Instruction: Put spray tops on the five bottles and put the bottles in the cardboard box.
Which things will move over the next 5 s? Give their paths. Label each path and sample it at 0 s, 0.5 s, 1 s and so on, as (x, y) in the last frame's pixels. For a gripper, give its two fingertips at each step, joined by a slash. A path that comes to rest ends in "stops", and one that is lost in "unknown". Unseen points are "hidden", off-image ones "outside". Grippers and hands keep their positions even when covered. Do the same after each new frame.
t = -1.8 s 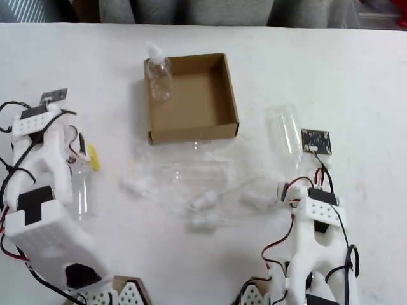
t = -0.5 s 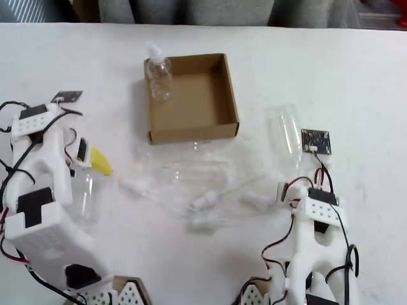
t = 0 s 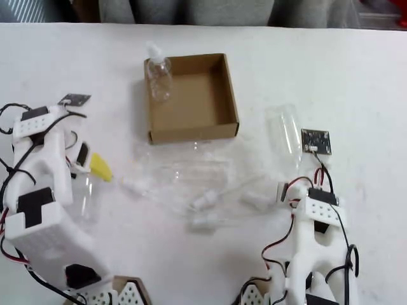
clear plastic bottle: (85, 188) (86, 189) (85, 171) (84, 153) (87, 149) (91, 149) (95, 151) (92, 154) (75, 156) (61, 159) (53, 162)
left gripper: (64, 177)/(111, 180) (67, 178)/(113, 182) (67, 154)/(107, 156) (66, 129)/(101, 129) (71, 126)/(105, 125) (78, 128)/(112, 127) (84, 133)/(116, 133) (81, 137)/(112, 135) (62, 141)/(92, 134) (47, 145)/(76, 135) (39, 149)/(68, 138)
right gripper: (294, 203)/(312, 205) (294, 203)/(312, 205) (294, 203)/(312, 205) (294, 203)/(312, 205) (294, 203)/(312, 205) (294, 203)/(312, 205) (295, 200)/(313, 201) (257, 190)/(273, 184) (195, 197)/(209, 181) (150, 200)/(161, 180) (131, 195)/(140, 177)

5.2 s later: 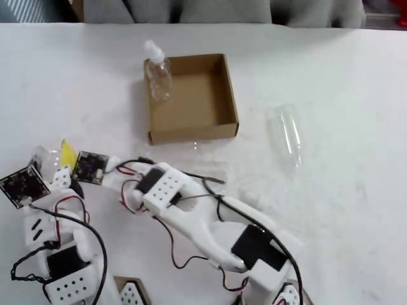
clear plastic bottle: (50, 163) (52, 162) (55, 161) (64, 158) (112, 159) (158, 167) (173, 172) (164, 168) stops
white spray top: hidden hidden hidden hidden (225, 89) (256, 83) (265, 76) (209, 75) (195, 79) (187, 78) (178, 89)
clear plastic bottle: (172, 151) (177, 151) (183, 151) stops
left gripper: (36, 152)/(64, 139) (38, 150)/(67, 138) (41, 149)/(69, 137) (51, 146)/(80, 135) (102, 140)/(133, 141) (154, 144)/(184, 155) (172, 150)/(199, 163) (162, 147)/(189, 159) stops
right gripper: (128, 193)/(137, 177) (129, 191)/(138, 179) (131, 189)/(139, 180) (157, 150)/(168, 141) (198, 105)/(213, 97) (246, 85)/(271, 78) (256, 79)/(284, 72) (204, 72)/(225, 66) (189, 78)/(208, 72) (181, 76)/(200, 70) (172, 88)/(188, 82)

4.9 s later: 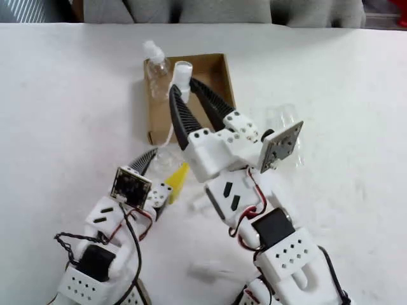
white spray top: (180, 85) (169, 104) (182, 81) (180, 81) (180, 71) (180, 72) (179, 84) (168, 106) (161, 124) (160, 137) (162, 144)
right gripper: (174, 84)/(190, 78) (163, 104)/(178, 98) (177, 79)/(193, 72) (173, 79)/(189, 72) (174, 68)/(189, 62) (173, 70)/(189, 65) (172, 82)/(188, 77) (162, 106)/(176, 100) (156, 125)/(169, 119) (157, 139)/(169, 133) (158, 146)/(170, 139)

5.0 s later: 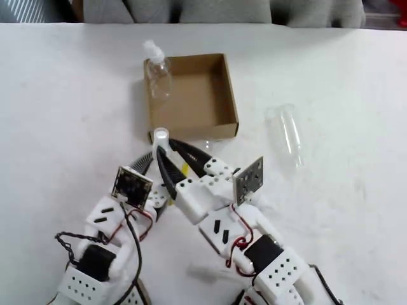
clear plastic bottle: (163, 170) (163, 169) (163, 168) (159, 163) (155, 157) (148, 138) (162, 109) (162, 96) stops
white spray top: (162, 144) (167, 144) (167, 144) (161, 139) (155, 133) (142, 115) (159, 82) (161, 69) stops
left gripper: (158, 149)/(188, 161) (158, 148)/(189, 159) (158, 148)/(189, 161) (152, 140)/(186, 150) (147, 132)/(183, 140) (131, 111)/(176, 116) (149, 81)/(188, 86) (151, 71)/(184, 74) (150, 72)/(181, 74) stops
right gripper: (158, 146)/(170, 139) (160, 147)/(179, 133) (182, 152)/(203, 138) (198, 151)/(219, 141) (215, 151)/(236, 145) (220, 152)/(240, 148) stops

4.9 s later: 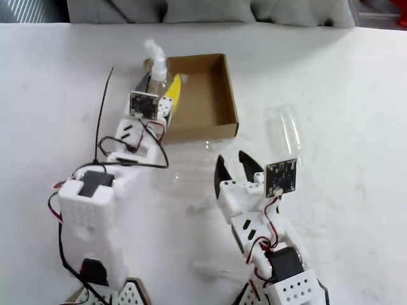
left gripper: (150, 71)/(179, 73) (151, 73)/(181, 76) (153, 75)/(189, 82) (148, 74)/(184, 81) (150, 83)/(188, 92) (149, 103)/(188, 113) (144, 111)/(185, 122) (143, 113)/(184, 123) (147, 119)/(188, 130) (149, 123)/(189, 134) (149, 123)/(189, 134)
right gripper: (220, 154)/(240, 151) (220, 154)/(240, 151) (220, 154)/(240, 151) (220, 154)/(240, 151) (220, 155)/(240, 151) (223, 150)/(253, 151) (222, 169)/(267, 173) (226, 188)/(283, 197) (242, 177)/(310, 199) (253, 169)/(326, 199) (255, 166)/(327, 197)

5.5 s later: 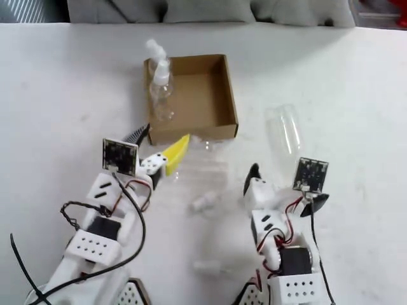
clear plastic bottle: (196, 173) (196, 173) (196, 173) (196, 173) (196, 173) (196, 173) (196, 173) (188, 175) (158, 175) (128, 175) (108, 185)
left gripper: (149, 123)/(189, 134) (147, 139)/(186, 148) (155, 152)/(190, 165) (172, 164)/(201, 183) (192, 165)/(218, 184) (219, 151)/(247, 158) (223, 159)/(251, 166) (213, 163)/(238, 177) (173, 161)/(198, 173) (132, 159)/(158, 169) (102, 170)/(124, 180)
right gripper: (256, 163)/(329, 195) (263, 166)/(340, 194) (270, 171)/(334, 191) (278, 177)/(317, 187) (283, 181)/(307, 184) stops

